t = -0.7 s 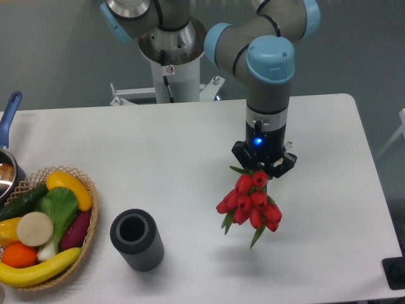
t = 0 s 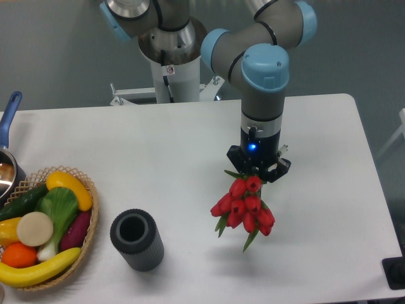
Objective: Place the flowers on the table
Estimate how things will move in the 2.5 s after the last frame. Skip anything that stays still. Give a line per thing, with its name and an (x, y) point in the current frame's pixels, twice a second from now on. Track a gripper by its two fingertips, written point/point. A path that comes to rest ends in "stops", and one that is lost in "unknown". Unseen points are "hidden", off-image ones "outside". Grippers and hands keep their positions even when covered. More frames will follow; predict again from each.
red tulip bouquet: (247, 199) (240, 201) (222, 212) (216, 215) stops
gripper: (257, 187)/(255, 186) (254, 187)/(251, 186) (233, 202)/(225, 198) (236, 205)/(220, 196) (249, 208)/(217, 194) (257, 206)/(224, 192)

